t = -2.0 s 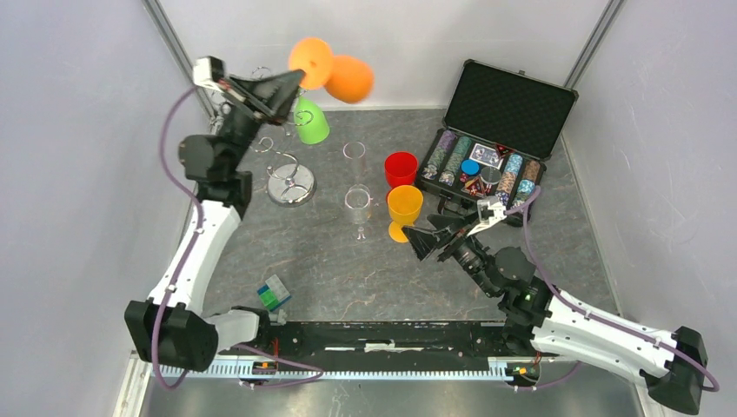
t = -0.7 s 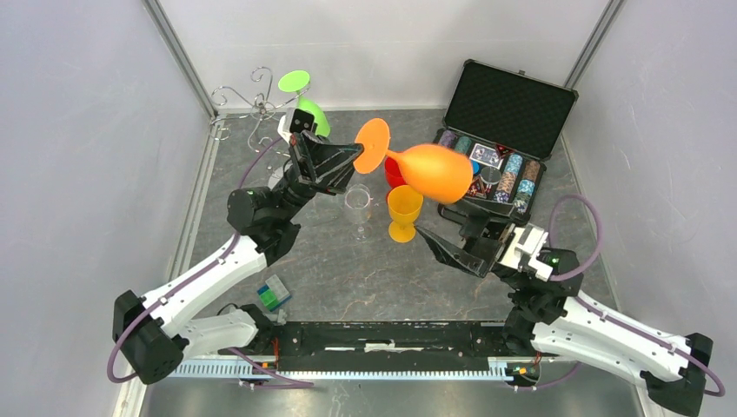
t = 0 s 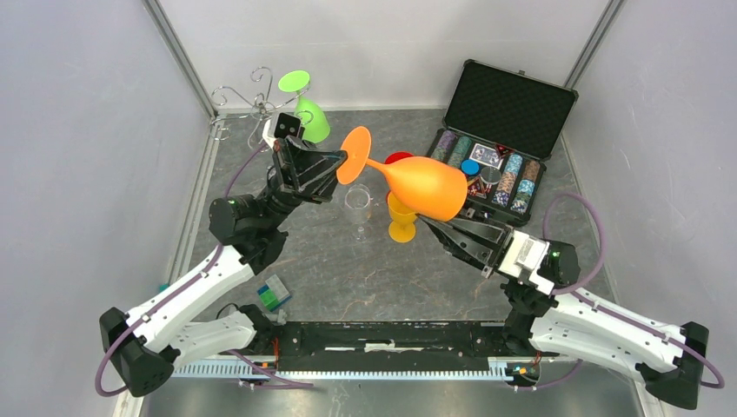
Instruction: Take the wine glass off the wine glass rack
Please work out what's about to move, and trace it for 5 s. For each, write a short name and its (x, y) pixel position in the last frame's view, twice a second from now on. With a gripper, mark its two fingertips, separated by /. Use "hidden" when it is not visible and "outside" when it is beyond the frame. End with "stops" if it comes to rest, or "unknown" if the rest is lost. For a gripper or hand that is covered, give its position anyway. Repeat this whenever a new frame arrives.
orange wine glass: (412, 181) (421, 168) (435, 149) (427, 204) (417, 256) (414, 257) (411, 255) (410, 253) (416, 256) stops
robot's left gripper: (348, 152)/(348, 152) (369, 163)/(331, 150) (322, 172)/(326, 178) (271, 167)/(292, 166) (277, 171)/(301, 169) (275, 176)/(299, 174) (273, 178)/(297, 176) (266, 180)/(289, 178) (266, 181)/(289, 178) (287, 138)/(318, 127) (265, 86)/(297, 69)
robot's right gripper: (419, 209)/(419, 209) (423, 201)/(423, 201) (435, 183)/(435, 183) (420, 255)/(420, 255) (430, 270)/(430, 270) (431, 272)/(431, 272) (425, 275)/(425, 274) (418, 268)/(421, 263) (409, 264)/(417, 247) (407, 215)/(422, 199) (411, 213)/(427, 200)

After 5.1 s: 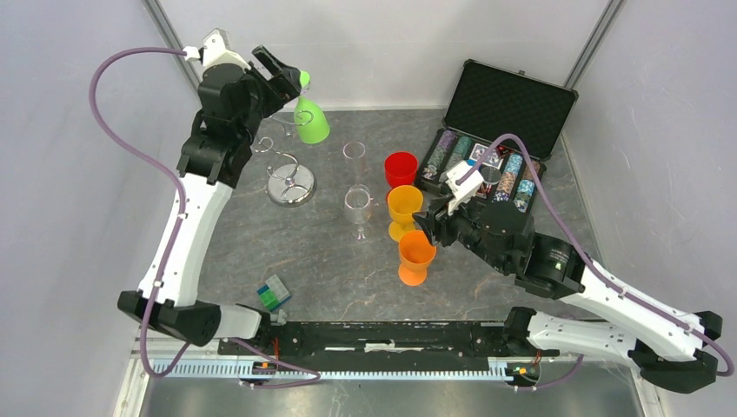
green wine glass: (307, 112) (307, 112) (307, 112) (302, 108) (297, 103) (302, 100) (302, 103) (295, 100) (297, 103) (295, 103) (289, 104)
robot's left gripper: (270, 88)/(296, 70) (281, 97)/(297, 76) (281, 94)/(293, 76) (291, 84)/(292, 81) (290, 75)/(290, 75) (296, 76)/(296, 76) (297, 80)/(297, 80) (280, 79)/(280, 79) (275, 76)/(275, 76) (273, 80)/(273, 80) (263, 76)/(263, 76)
robot's right gripper: (414, 212)/(429, 201) (422, 211)/(438, 202) (420, 212)/(439, 201) (421, 211)/(441, 200) (423, 211)/(442, 201) (427, 211)/(447, 201) stops

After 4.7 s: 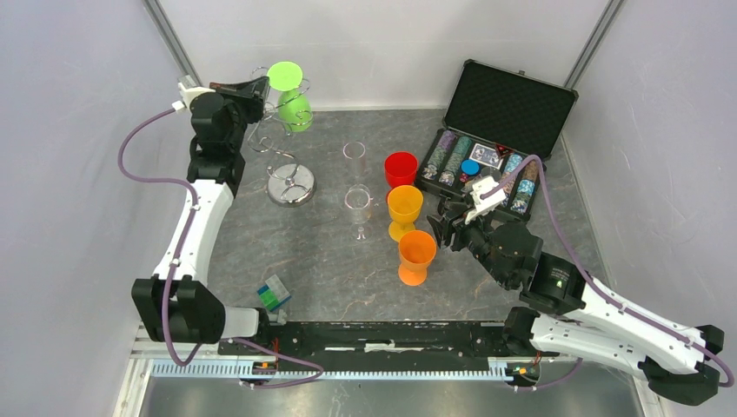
green wine glass: (291, 99) (288, 109) (284, 118) (284, 118) (284, 118) (284, 118) (287, 118) (286, 118) (283, 117) (273, 112) (276, 97)
robot's left gripper: (265, 77)/(265, 77) (265, 71)/(265, 71) (272, 73)/(272, 73) (253, 61)/(261, 40) (242, 79)/(258, 58) (253, 86)/(259, 78) (259, 91)/(266, 82) (263, 97)/(271, 88) (265, 95)/(265, 95) (261, 90)/(261, 90) (258, 74)/(258, 74)
robot's right gripper: (429, 213)/(448, 203) (429, 213)/(448, 203) (429, 213)/(448, 203) (427, 213)/(447, 203) (420, 216)/(440, 205) (416, 217)/(436, 206) stops

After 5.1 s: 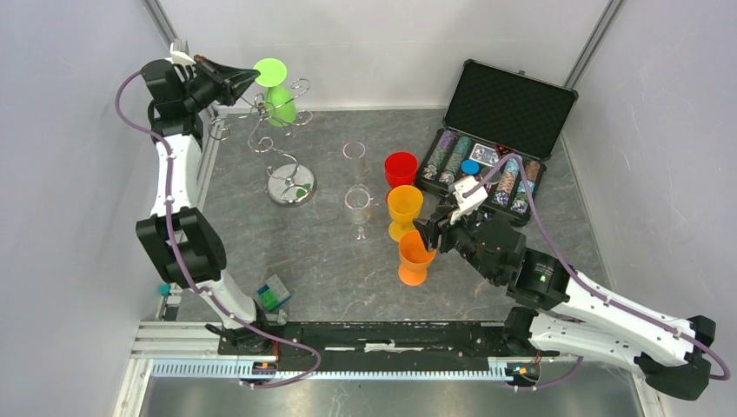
green wine glass: (276, 94) (292, 70) (326, 62) (354, 92) (356, 133) (348, 149) (347, 154) (358, 154) (362, 169) (350, 213) hidden
robot's left gripper: (258, 72)/(258, 72) (278, 55)/(278, 55) (310, 39)/(310, 39) (336, 69)/(336, 69) (320, 120)/(320, 120) (289, 138)/(289, 138) (293, 138)/(293, 138) (302, 142)/(293, 136) (270, 147)/(270, 142) (230, 173)/(259, 161) (212, 181)/(246, 168)
robot's right gripper: (415, 218)/(434, 207) (415, 218)/(435, 207) (416, 219)/(437, 207) (390, 221)/(418, 201) (393, 188)/(411, 168) (387, 186)/(386, 164) (377, 174)/(368, 167) (372, 165)/(372, 165) (388, 159)/(388, 159) (358, 222)/(358, 222) (360, 262)/(360, 262)

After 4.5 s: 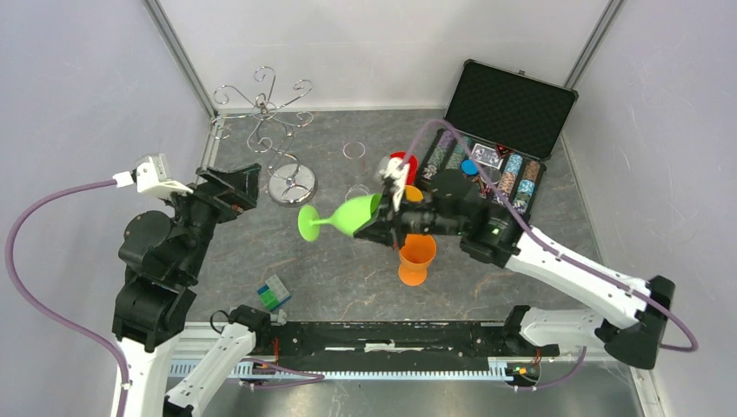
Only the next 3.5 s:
green wine glass: (349, 217) hidden hidden hidden (366, 267) stops
robot's left gripper: (227, 175)/(257, 162) (212, 182)/(246, 169) (214, 182)/(249, 170) (215, 183)/(250, 171) (219, 184)/(254, 174) (220, 195)/(255, 184) (206, 212)/(241, 199) (198, 215)/(233, 200)
robot's right gripper: (356, 230)/(356, 230) (362, 262)/(362, 262) (368, 271)/(368, 270) (368, 282)/(369, 272) (362, 278)/(366, 254) (423, 205)/(451, 184) (534, 193)/(569, 197) (540, 196)/(574, 202)

